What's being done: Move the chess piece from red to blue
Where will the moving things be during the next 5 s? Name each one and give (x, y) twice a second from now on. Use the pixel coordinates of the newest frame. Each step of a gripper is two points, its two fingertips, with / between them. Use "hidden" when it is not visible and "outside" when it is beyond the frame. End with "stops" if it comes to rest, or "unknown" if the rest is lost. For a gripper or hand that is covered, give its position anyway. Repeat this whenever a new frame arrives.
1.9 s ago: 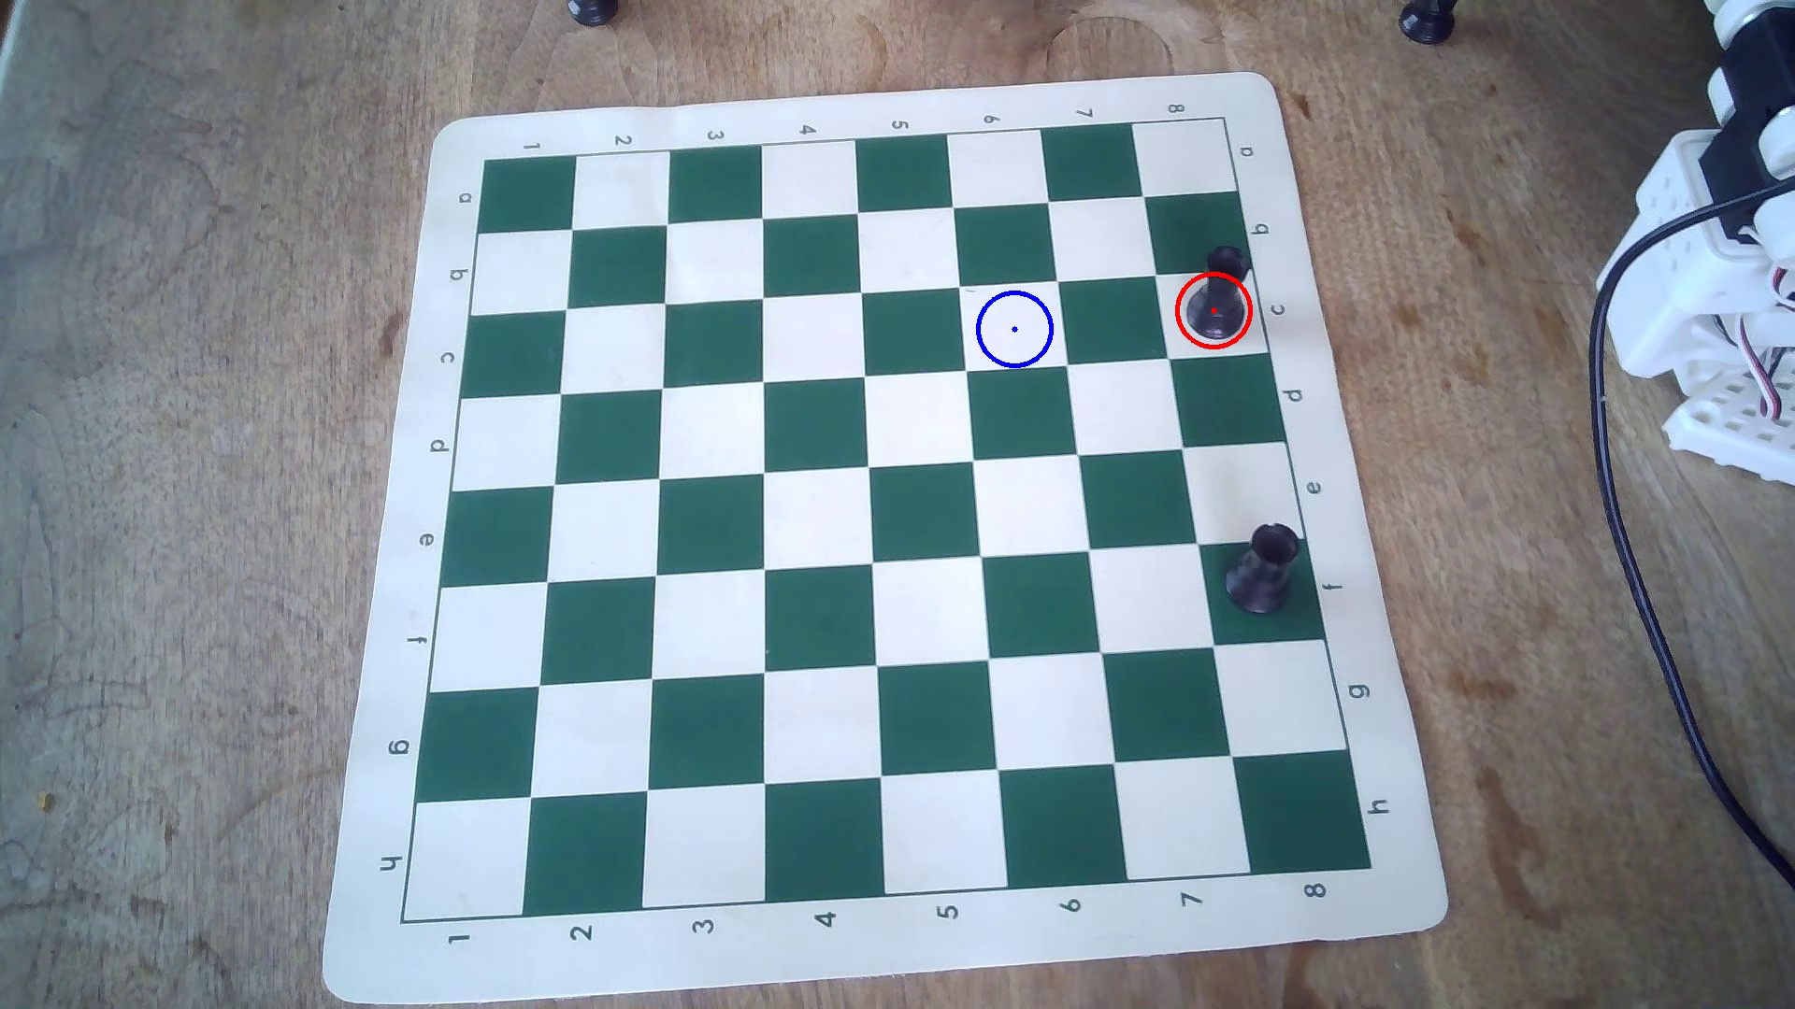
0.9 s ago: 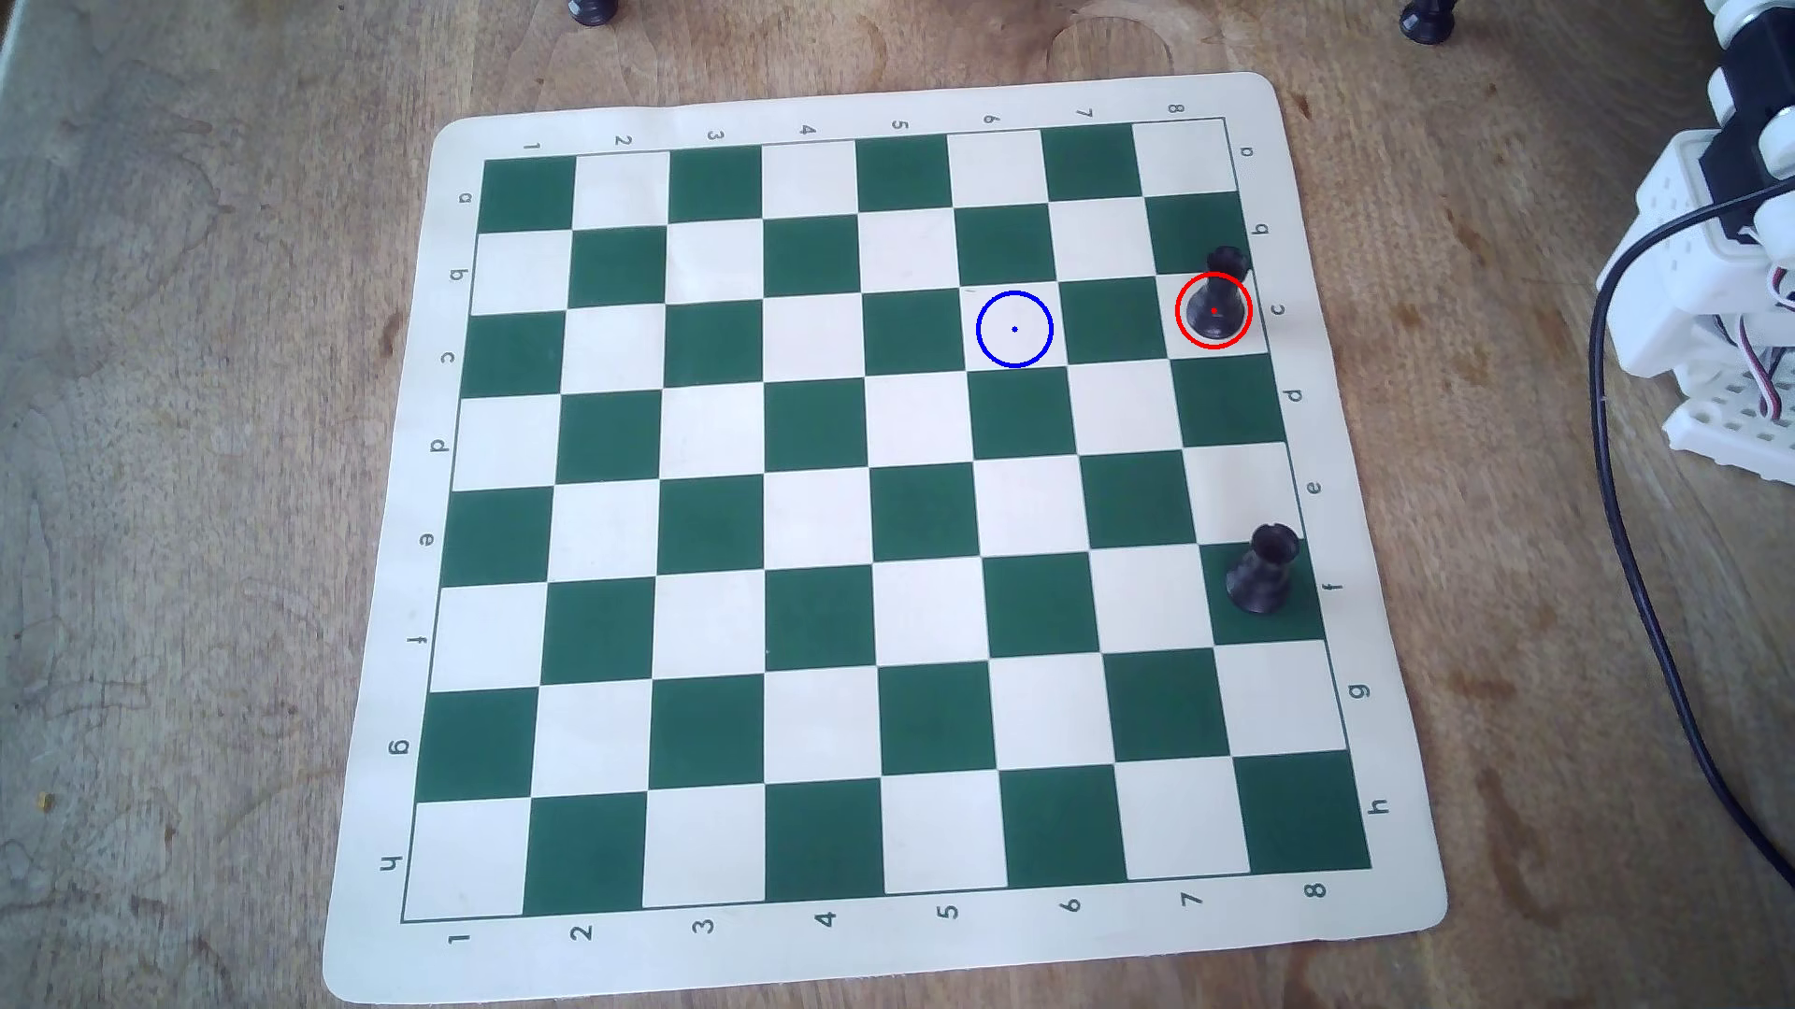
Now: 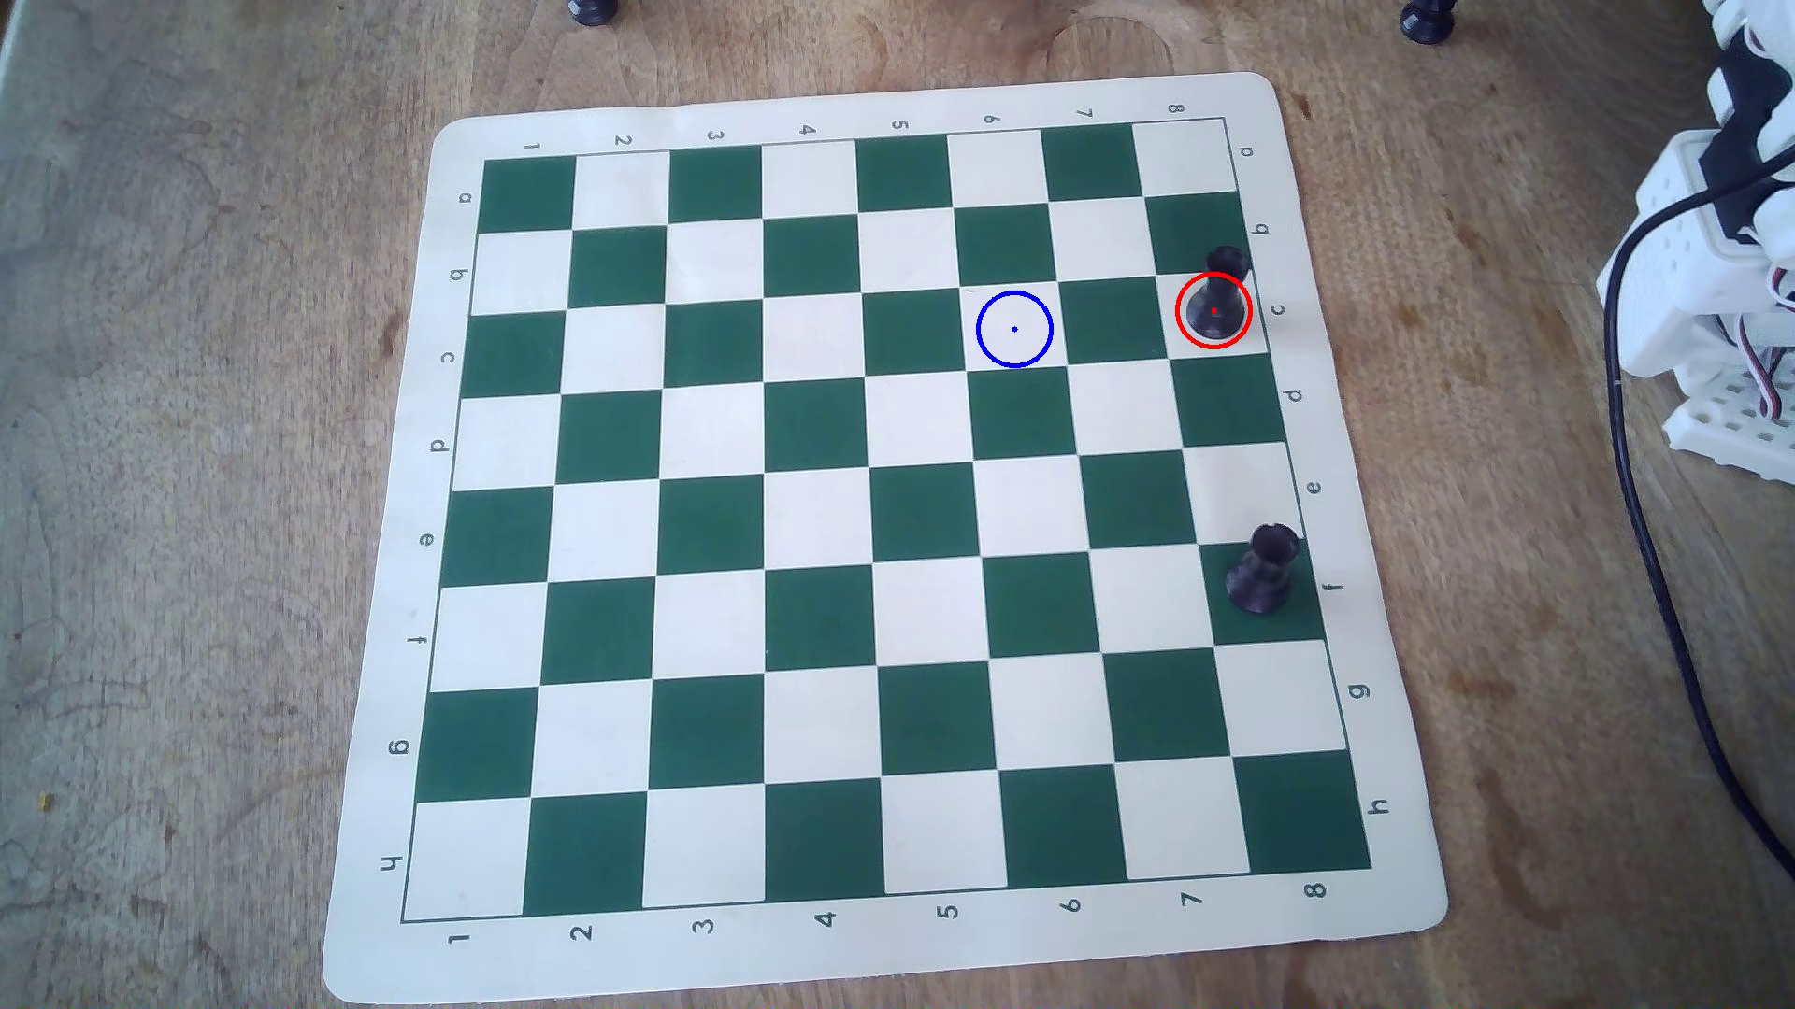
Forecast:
gripper: outside outside (1427, 59)/(1449, 198) (1341, 214)/(1340, 327) (1292, 264)/(1286, 372) (1274, 242)/(1266, 354) (1222, 242)/(1210, 352) (1182, 241)/(1172, 321) (1184, 245)/(1180, 279) (1188, 251)/(1183, 298) (1191, 250)/(1190, 263)

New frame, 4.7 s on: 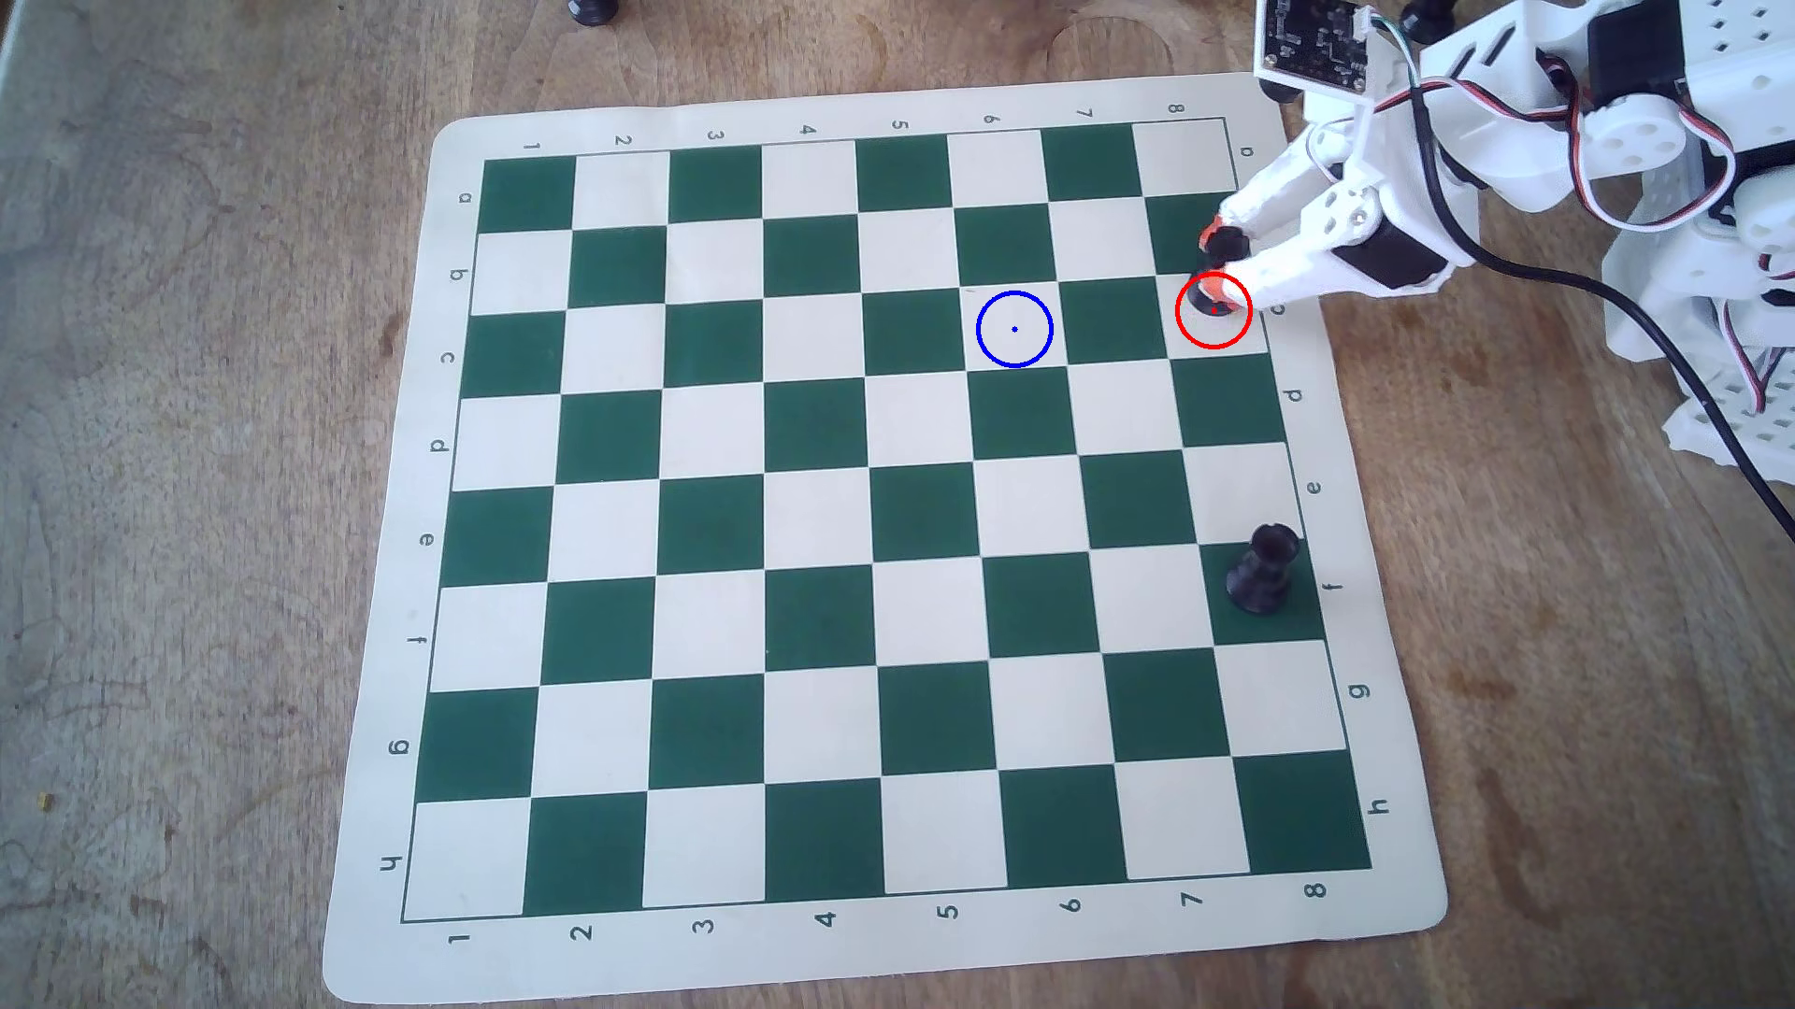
black chess rook: (1220, 275) (1228, 277) (1152, 282) (1075, 286) (1028, 291) (1024, 297) (1021, 303) (1007, 311) stops
gripper: (1191, 250)/(1189, 268) (1201, 257)/(1200, 271) (1124, 151)/(1123, 165) (1022, 226)/(1021, 240) (1001, 281)/(1001, 295) (996, 304)/(997, 319) (995, 288)/(995, 303) (977, 280)/(975, 386) (979, 264)/(973, 380) (986, 101)/(972, 257) outside

